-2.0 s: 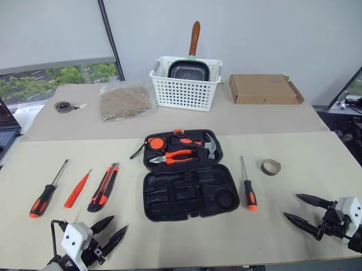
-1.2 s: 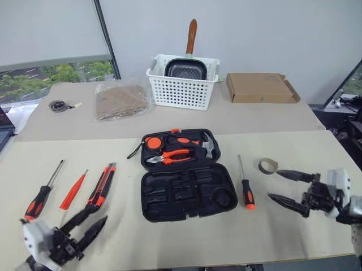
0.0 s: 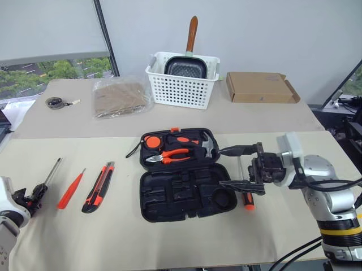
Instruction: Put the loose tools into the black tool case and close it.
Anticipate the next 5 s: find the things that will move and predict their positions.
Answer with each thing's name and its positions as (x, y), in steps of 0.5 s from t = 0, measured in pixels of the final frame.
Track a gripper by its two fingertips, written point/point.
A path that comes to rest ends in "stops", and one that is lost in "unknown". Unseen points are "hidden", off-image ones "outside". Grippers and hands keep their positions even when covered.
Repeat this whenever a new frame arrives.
black and orange screwdriver: (40, 190) (36, 191) (104, 181) (173, 172) (180, 175) (175, 171) (174, 168) (173, 164) (172, 164) (171, 165) (170, 166)
black tool case: (186, 176) (184, 176) (185, 176) (186, 176) (187, 174) (184, 171) (183, 168) (182, 164) (182, 163) (181, 164) (180, 166)
left gripper: (32, 195)/(44, 186) (33, 196)/(42, 196) (99, 182)/(103, 186) (165, 169)/(163, 177) (171, 172)/(170, 180) (169, 169)/(169, 177) (172, 156)/(172, 162) (176, 141)/(177, 144) (177, 151)/(180, 154) (178, 156)/(180, 158) (177, 158)/(179, 160)
right gripper: (218, 151)/(219, 183) (216, 149)/(217, 181) (232, 154)/(230, 183) (248, 160)/(242, 186) (253, 161)/(245, 187) (253, 154)/(243, 180) (251, 155)/(242, 181) stops

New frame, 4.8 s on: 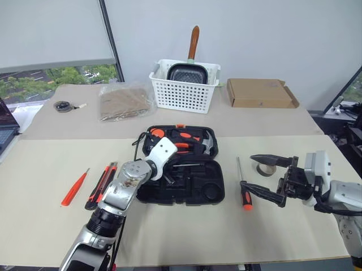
black and orange screwdriver: (244, 185) (244, 186) (239, 185) (241, 185) (244, 186) (247, 187) (248, 187) (246, 187) (245, 187) (225, 181) (205, 174)
left gripper: (178, 158)/(180, 160) (176, 159)/(178, 161) (171, 161)/(173, 164) (172, 160)/(174, 162) (175, 158)/(177, 160) (171, 151)/(173, 153) (154, 141)/(156, 143) (153, 153)/(152, 165) (157, 167)/(152, 196) (144, 167)/(144, 195) (131, 167)/(136, 195)
right gripper: (250, 156)/(240, 183) (249, 156)/(240, 183) (248, 158)/(238, 184) (248, 158)/(237, 184) (247, 159)/(237, 185) (257, 173)/(241, 191) (261, 182)/(241, 193) (257, 185)/(237, 194) (252, 187)/(234, 194) (230, 180)/(218, 186) (208, 172)/(202, 179)

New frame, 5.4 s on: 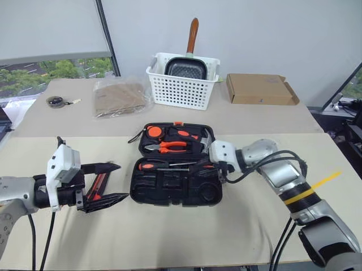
black and orange screwdriver: (189, 169) (188, 171) (186, 173) stops
right gripper: (190, 165)/(189, 173) (183, 151)/(178, 167) (176, 154)/(172, 168) (179, 168)/(177, 174) (184, 161)/(183, 169) (184, 167)/(184, 169) (181, 163)/(180, 166) (178, 160)/(177, 163) (175, 160)/(175, 163) (173, 161)/(173, 164) (171, 163)/(171, 165)

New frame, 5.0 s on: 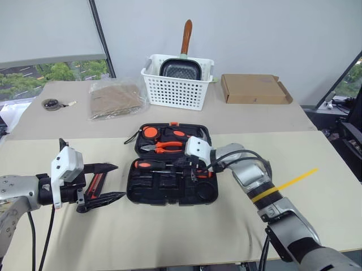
orange voltage tester pen: (65, 191) (67, 189) (70, 187) (70, 187) (78, 177) (120, 146) (151, 172) (156, 174) (158, 175) (160, 176) (161, 177)
roll of tape: (261, 165) hidden hidden hidden hidden (268, 169) hidden hidden hidden hidden hidden
left gripper: (118, 167)/(126, 193) (92, 173)/(109, 189) (61, 183)/(84, 189) (62, 185)/(78, 188) (78, 174)/(85, 177) (122, 142)/(125, 149) (148, 170)/(147, 177) (155, 171)/(153, 178) (157, 172)/(156, 180) (158, 172)/(157, 181) (160, 159)/(160, 172)
right gripper: (171, 163)/(171, 165) (176, 151)/(175, 157) (186, 148)/(186, 172) (193, 147)/(193, 176) (199, 145)/(200, 174) (209, 144)/(208, 172) (219, 150)/(215, 178) (220, 150)/(213, 178) (219, 149)/(212, 178) stops

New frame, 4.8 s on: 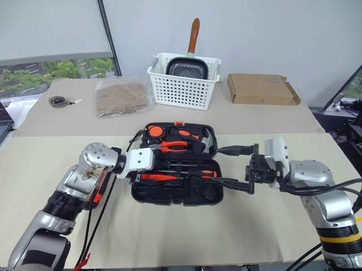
orange and black utility knife: (98, 185) (98, 185) (99, 184) (98, 185) (96, 187) (101, 183) (100, 181) (113, 171) (160, 177) (168, 189) (166, 186)
left gripper: (159, 171)/(157, 184) (161, 141)/(164, 155) (169, 170)/(170, 172) (167, 167)/(169, 169) (121, 138)/(137, 144) (88, 161)/(114, 164) (95, 178)/(115, 181) (112, 169)/(121, 173) (157, 171)/(157, 184) (164, 186)/(163, 197) (163, 183)/(161, 195)
right gripper: (217, 150)/(211, 178) (217, 152)/(210, 180) (215, 154)/(209, 182) (216, 155)/(211, 183) (211, 151)/(206, 179) (209, 146)/(207, 173) (221, 140)/(222, 167) (226, 141)/(226, 167) (235, 148)/(233, 175) (244, 157)/(242, 184) (244, 156)/(242, 184)

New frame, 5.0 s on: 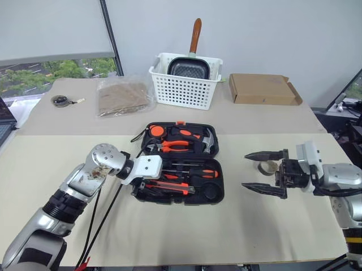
roll of tape: (268, 168) (268, 168) (268, 168) (266, 167) (269, 168) (268, 168) (270, 168) (270, 167) (263, 164) (234, 163) (212, 187)
left gripper: (163, 183)/(161, 195) (165, 184)/(163, 196) (167, 183)/(165, 200) (180, 171)/(177, 186) (183, 187)/(183, 190) (182, 185)/(182, 187) (184, 172)/(182, 184) (176, 159)/(174, 189) (176, 155)/(178, 185) (171, 163)/(167, 192) (165, 160)/(164, 191)
right gripper: (244, 156)/(242, 184) (244, 156)/(242, 183) (242, 154)/(239, 181) (242, 155)/(239, 182) (242, 155)/(238, 183) (241, 158)/(238, 185) (252, 158)/(246, 182) (269, 162)/(261, 179) (261, 166)/(259, 169) (234, 167)/(232, 170) (214, 191)/(212, 196)

